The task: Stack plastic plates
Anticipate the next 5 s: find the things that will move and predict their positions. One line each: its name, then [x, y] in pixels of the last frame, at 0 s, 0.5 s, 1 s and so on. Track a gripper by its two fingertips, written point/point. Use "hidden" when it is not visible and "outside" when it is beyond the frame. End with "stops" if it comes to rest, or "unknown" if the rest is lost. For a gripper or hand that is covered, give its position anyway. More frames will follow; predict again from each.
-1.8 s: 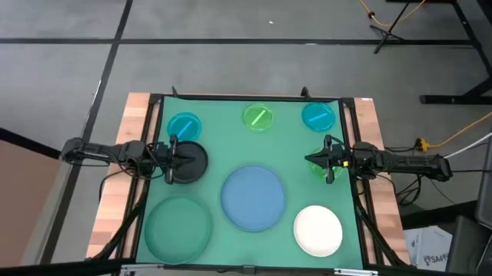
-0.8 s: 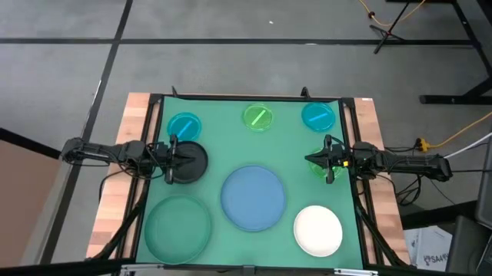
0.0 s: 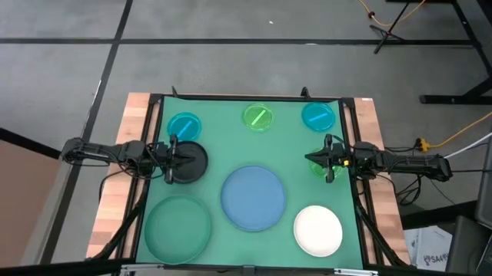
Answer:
robot's left gripper: [195, 159]/[195, 159] [192, 154]/[192, 155] [193, 150]/[193, 151] [195, 150]/[195, 151] [193, 146]/[193, 146] [195, 148]/[195, 151] [196, 150]/[196, 154] [196, 156]/[196, 160] [197, 153]/[197, 157] stops
robot's right gripper: [305, 157]/[305, 157] [306, 151]/[306, 151] [305, 145]/[305, 145] [290, 143]/[290, 143] [274, 146]/[274, 146] [257, 157]/[257, 157] [235, 178]/[235, 171] [214, 190]/[216, 181] [202, 201]/[205, 193] [200, 204]/[204, 197] [199, 209]/[203, 202]

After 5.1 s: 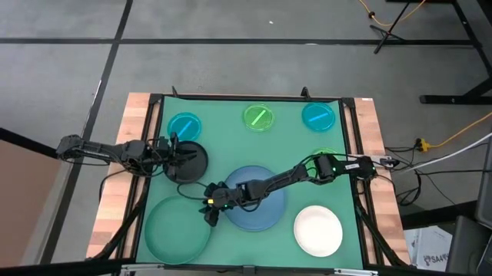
large green plate: [178, 229] [190, 238] [191, 240] [196, 238] [212, 227] [233, 211] [249, 201] [253, 199] stops
robot's right gripper: [199, 209]/[203, 202] [201, 206]/[202, 205] [197, 206]/[197, 206] [200, 202]/[200, 202] [214, 191]/[214, 191] [242, 176]/[242, 176] [258, 170]/[258, 170] [265, 169]/[265, 169] [265, 171]/[267, 168] [274, 177]/[277, 172] [291, 190]/[293, 184]

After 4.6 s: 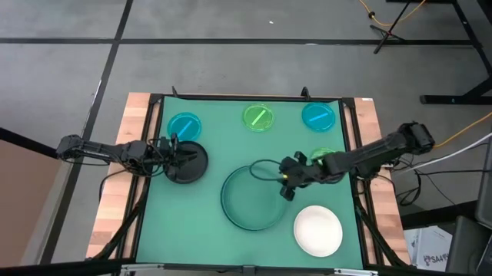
white plate: [317, 231] [317, 231] [317, 231] [318, 231] [318, 234] [313, 237] [294, 226] [272, 211] [255, 200] stops
robot's right gripper: [278, 180]/[280, 174] [292, 194]/[295, 187] [311, 211]/[313, 205] [318, 212]/[319, 205] [318, 212]/[319, 209] [318, 214]/[318, 214] [305, 211]/[305, 211] [277, 184]/[277, 184] [270, 183]/[270, 183] [268, 185]/[270, 182] [266, 192]/[269, 185]

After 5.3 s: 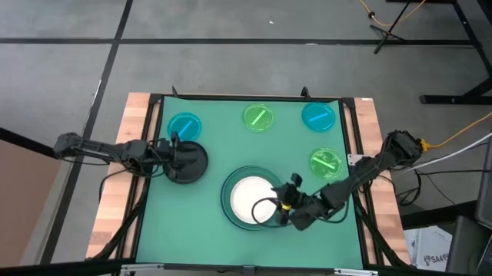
black plate: [186, 162] [186, 162] [186, 162] [186, 162] [188, 161] [198, 160] [219, 166] [241, 185] [249, 194] [251, 196] [253, 199]
robot's left gripper: [198, 150]/[198, 160] [204, 157]/[204, 167] [198, 171]/[199, 181] [193, 177]/[194, 186] [193, 179]/[194, 183] [197, 179]/[197, 180] [215, 188]/[215, 189] [234, 211]/[233, 211] [241, 214]/[240, 215] [241, 221]/[241, 222] [242, 216]/[240, 219]
robot's right gripper: [268, 197]/[271, 190] [268, 199]/[271, 191] [269, 197]/[272, 189] [269, 197]/[272, 189] [269, 196]/[273, 188] [269, 195]/[272, 187] [269, 195]/[272, 187] [269, 195]/[272, 187] [272, 194]/[276, 186] [284, 195]/[288, 186] [283, 197]/[286, 189]

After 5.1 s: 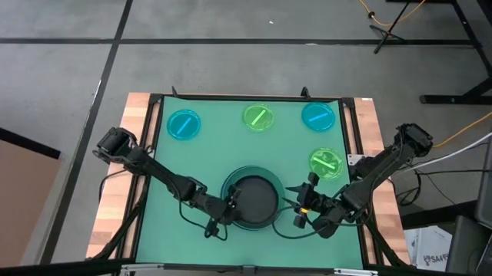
small translucent green plate: [326, 163] [326, 163] [326, 163] [326, 163] [319, 162] [301, 160] [281, 159] [260, 181] [254, 193] stops
robot's left gripper: [242, 214]/[239, 219] [221, 208]/[218, 214] [213, 192]/[212, 197] [213, 189]/[212, 195] [214, 185]/[214, 191] [215, 184]/[214, 189] [215, 184]/[214, 189] [215, 184]/[214, 189] [215, 184]/[214, 189] [215, 184]/[214, 189] [207, 166]/[208, 172]
robot's right gripper: [283, 197]/[286, 189] [287, 189]/[291, 181] [303, 181]/[309, 175] [310, 175]/[316, 170] [313, 169]/[315, 167] [306, 167]/[307, 167] [275, 172]/[275, 172] [262, 197]/[262, 197] [259, 211]/[259, 211] [258, 211]/[258, 207] [261, 214]/[260, 205]

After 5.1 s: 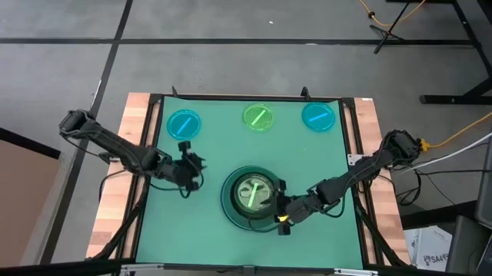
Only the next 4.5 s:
small translucent blue plate: [184, 125] [184, 125] [184, 125] [183, 124] [181, 122] [191, 134] [205, 147] [221, 161] [237, 180] [250, 193]
robot's left gripper: [205, 160]/[206, 165] [193, 141]/[196, 145] [190, 136]/[192, 140] [188, 133]/[190, 136] [189, 135]/[189, 136] [195, 147]/[195, 147] [208, 161]/[208, 162] [217, 176]/[217, 176] [231, 195]/[231, 195] [242, 210]/[242, 210]
robot's right gripper: [261, 213]/[261, 204] [260, 204]/[261, 195] [260, 204]/[261, 195] [260, 203]/[261, 194] [260, 203]/[261, 194] [263, 208]/[264, 199] [276, 209]/[278, 201] [278, 206]/[281, 198] stops

